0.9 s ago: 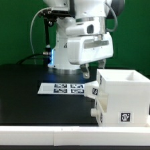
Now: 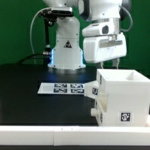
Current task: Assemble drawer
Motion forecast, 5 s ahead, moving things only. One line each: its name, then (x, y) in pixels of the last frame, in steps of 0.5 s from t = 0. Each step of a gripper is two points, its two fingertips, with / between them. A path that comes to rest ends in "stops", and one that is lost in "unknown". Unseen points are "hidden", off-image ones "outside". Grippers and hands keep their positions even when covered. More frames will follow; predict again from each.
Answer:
white drawer with knob: (100, 89) (100, 89) (100, 89) (99, 90) (92, 86) (85, 84) (81, 87) (79, 91) (74, 95) (79, 96) (80, 94)
gripper: (104, 75)/(114, 72) (107, 85)/(117, 80) (103, 92)/(113, 87) (107, 91)/(111, 89) (102, 86)/(103, 86) (90, 84)/(90, 84) (79, 86)/(79, 86) (82, 87)/(82, 87) (72, 88)/(72, 88) (79, 89)/(79, 89) (78, 89)/(78, 89)

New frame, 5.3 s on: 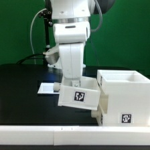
white drawer with knob: (79, 93) (84, 92) (85, 97) (87, 95) (87, 97) (93, 96) (93, 96) (93, 96) (93, 96) (95, 96) (104, 96)
gripper: (75, 87)/(75, 86) (79, 86)/(79, 86) (80, 91)/(80, 90) (82, 89)/(82, 89) (84, 92)/(84, 92) (90, 92)/(89, 91) (89, 92)/(89, 92) (83, 80)/(83, 73) (67, 90)/(67, 80) (60, 95)/(61, 84) (72, 94)/(73, 84)

